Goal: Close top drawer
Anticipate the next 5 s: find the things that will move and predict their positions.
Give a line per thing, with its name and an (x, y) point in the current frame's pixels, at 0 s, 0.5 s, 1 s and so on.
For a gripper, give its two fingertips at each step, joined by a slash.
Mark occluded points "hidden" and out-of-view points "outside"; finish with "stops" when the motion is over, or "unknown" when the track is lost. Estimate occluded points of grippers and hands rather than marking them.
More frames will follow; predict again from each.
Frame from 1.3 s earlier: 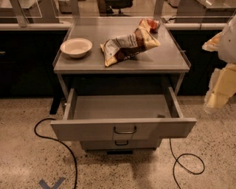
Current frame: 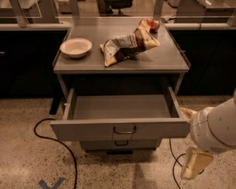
gray drawer with metal handle: (123, 111) (123, 111) (123, 111) (123, 111) (123, 111) (123, 111) (122, 108) (122, 103) (122, 99) (121, 97) (121, 96)
robot gripper with yellow fingers: (179, 109)/(184, 178) (174, 115)/(181, 183) (160, 129)/(170, 187) (147, 140)/(160, 188) (144, 138)/(157, 186) (149, 132)/(158, 173) (152, 124)/(154, 162) (152, 115)/(146, 152) (143, 111)/(136, 146) (136, 108)/(129, 142) (134, 107)/(127, 140)

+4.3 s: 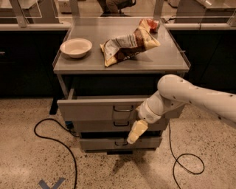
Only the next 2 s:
gray drawer with metal handle: (121, 97) (121, 96) (121, 94) (121, 91) (121, 89)
robot gripper with yellow fingers: (136, 109)/(130, 142) (135, 107)/(128, 141) (133, 105)/(126, 137) (132, 102)/(124, 133) (131, 99)/(122, 128)

